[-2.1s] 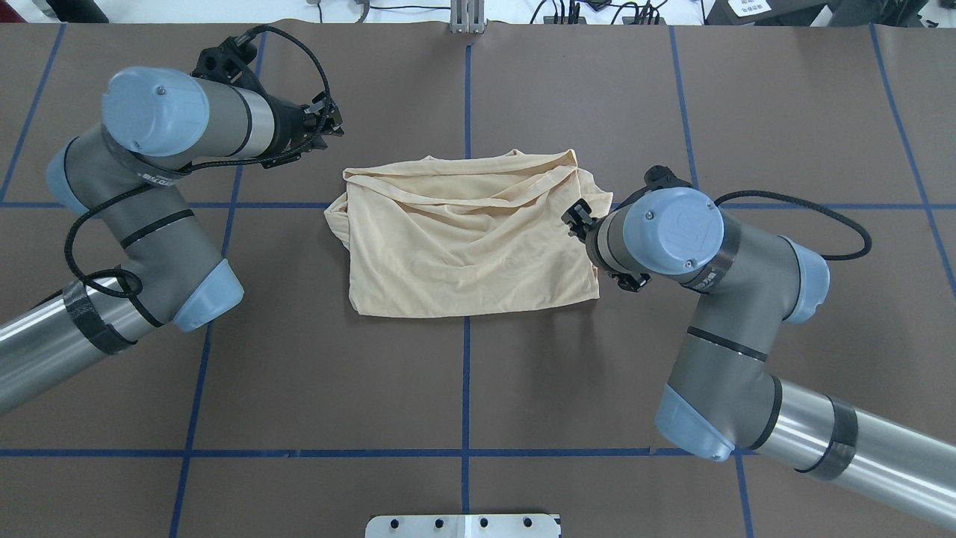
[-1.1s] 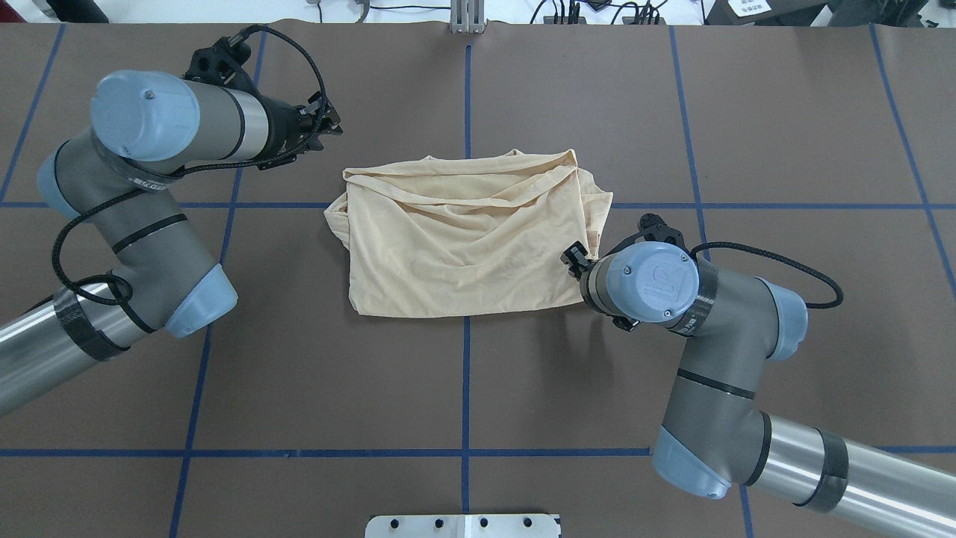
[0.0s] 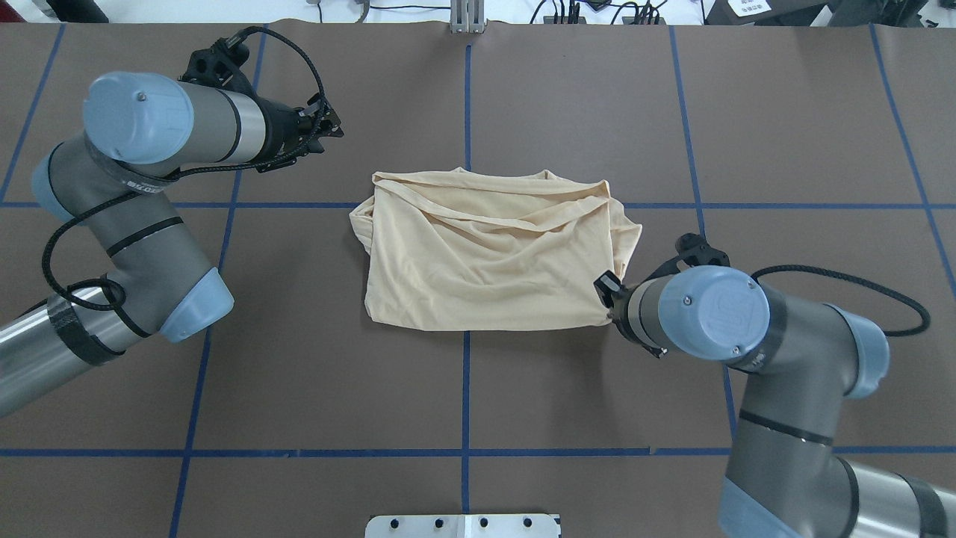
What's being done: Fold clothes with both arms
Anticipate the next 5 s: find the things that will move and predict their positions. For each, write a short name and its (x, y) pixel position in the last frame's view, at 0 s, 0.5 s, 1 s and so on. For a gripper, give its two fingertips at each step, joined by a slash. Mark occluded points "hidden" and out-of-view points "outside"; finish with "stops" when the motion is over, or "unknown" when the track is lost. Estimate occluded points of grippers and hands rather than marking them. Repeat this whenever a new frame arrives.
cream shirt: (491, 251) (534, 323) (548, 364) (554, 383) (554, 383) (554, 383) (554, 383) (554, 383) (541, 364) (490, 312) (472, 294)
robot's left gripper: (321, 145)/(339, 130) (335, 152)/(353, 138) (345, 170)/(364, 155) (361, 254)/(385, 240) (376, 351)/(405, 338) (390, 365)/(418, 353) (396, 363)/(420, 353) (405, 360)/(414, 357) (401, 307)/(401, 307) (392, 189)/(392, 189) (386, 147)/(393, 144)
robot's right gripper: (612, 311)/(613, 312) (621, 445)/(623, 447) (612, 509)/(627, 523) (604, 358)/(650, 409) (630, 227)/(675, 274) (633, 214)/(677, 260) (643, 211)/(689, 255) (657, 209)/(704, 251) (662, 210)/(710, 250) (668, 211)/(716, 251) (654, 209)/(701, 250)

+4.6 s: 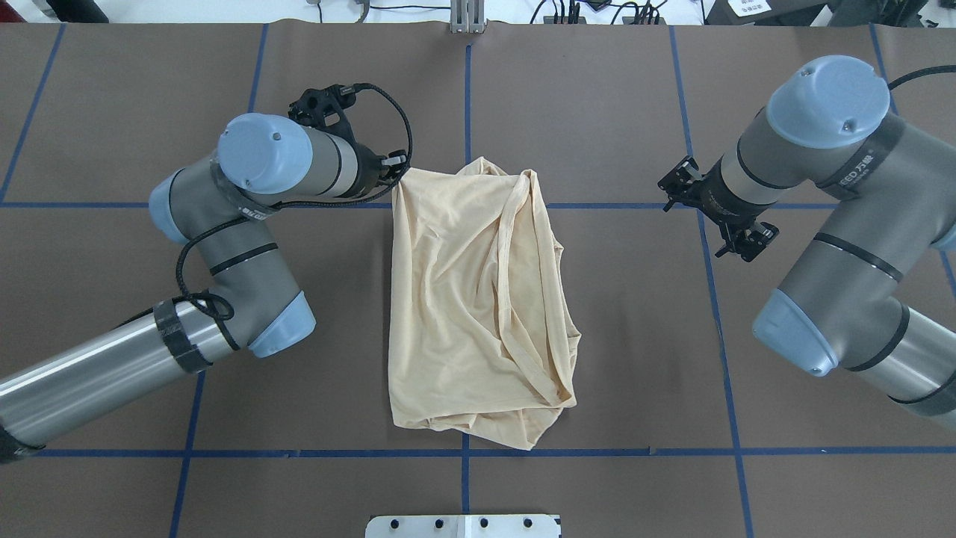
cream shirt: (480, 302) (471, 292) (465, 285) (465, 285) (465, 285) (465, 285) (465, 285) (465, 286) (470, 290) stops
robot's left gripper: (393, 173)/(393, 173) (382, 146)/(396, 141) (350, 154)/(374, 145) (331, 162)/(356, 153) (331, 163)/(356, 153) (330, 162)/(356, 153) (330, 162)/(356, 153) (331, 163)/(356, 153) (332, 196)/(356, 182) (370, 335)/(393, 315) (387, 415)/(406, 391)
robot's right gripper: (670, 209)/(717, 250) (641, 212)/(688, 254) (549, 274)/(584, 326) (515, 347)/(541, 403) (514, 367)/(540, 421) (514, 368)/(537, 417) (516, 374)/(531, 408) (522, 388)/(523, 390) (540, 389)/(541, 391) (545, 393)/(546, 395) (546, 394)/(547, 397)

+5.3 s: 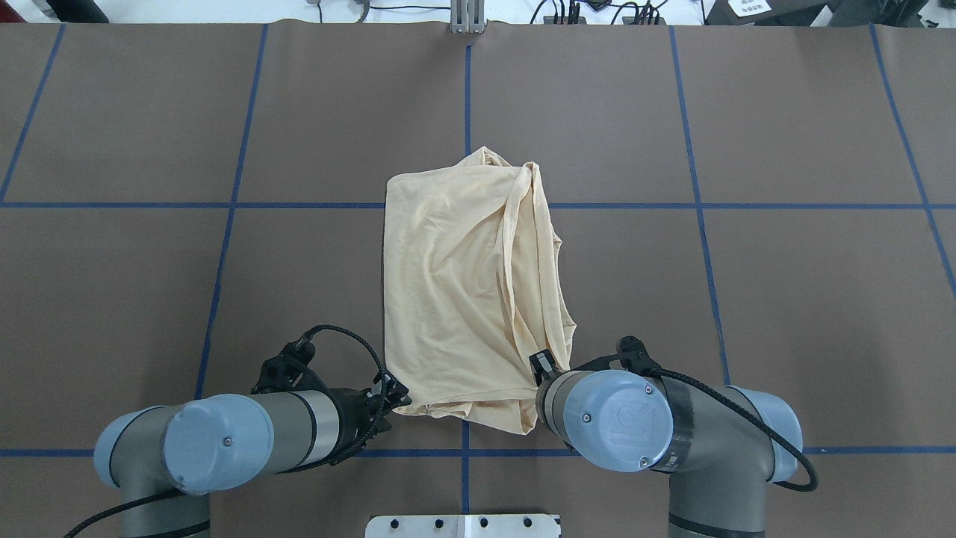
cream shirt: (474, 293) (474, 293) (476, 298) (479, 303) (482, 314) (476, 296) (478, 282) (470, 265) (463, 251) (454, 244) (454, 244)
robot's left gripper: (390, 423)/(408, 400) (392, 420)/(406, 403) (401, 406)/(401, 405) (412, 410)/(412, 410) (390, 425)/(390, 424) (394, 353)/(394, 353) (387, 263)/(387, 262) (377, 207)/(377, 207) (376, 177)/(376, 177) (356, 147)/(369, 134) (326, 141)/(353, 120)
robot's right gripper: (547, 395)/(548, 397) (546, 395)/(547, 398) (546, 395)/(547, 397) (554, 401)/(555, 404) (568, 412)/(569, 414) (570, 319)/(571, 321) (551, 254)/(552, 257) (543, 226)/(544, 228) (537, 198)/(539, 202) (534, 140)/(555, 174) (586, 105)/(619, 149)

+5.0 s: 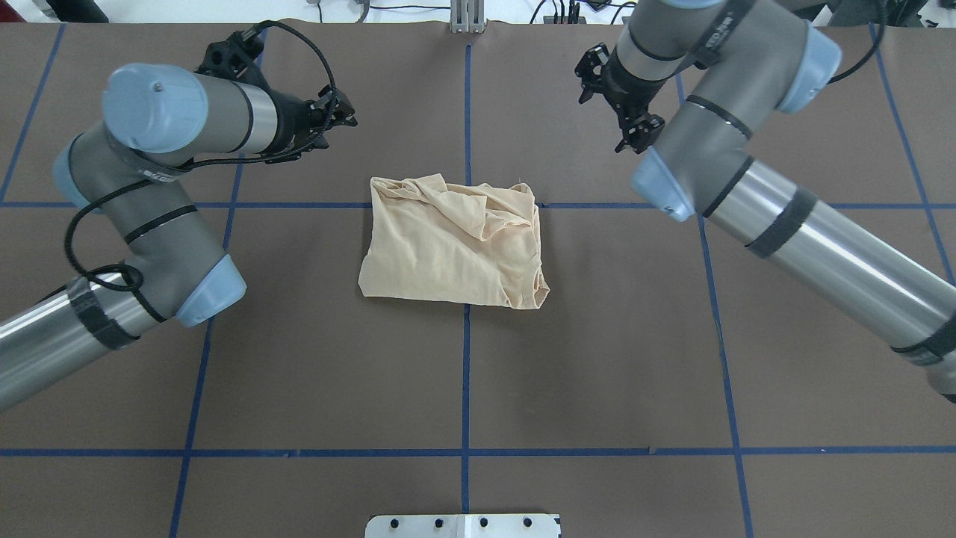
robot's left gripper: (324, 141)/(351, 121) (253, 156)/(287, 151) (106, 151)/(143, 161) outside outside outside outside outside outside outside outside
robot's right gripper: (589, 105)/(623, 148) (710, 113)/(759, 146) (853, 137)/(910, 155) outside outside outside outside outside outside stops

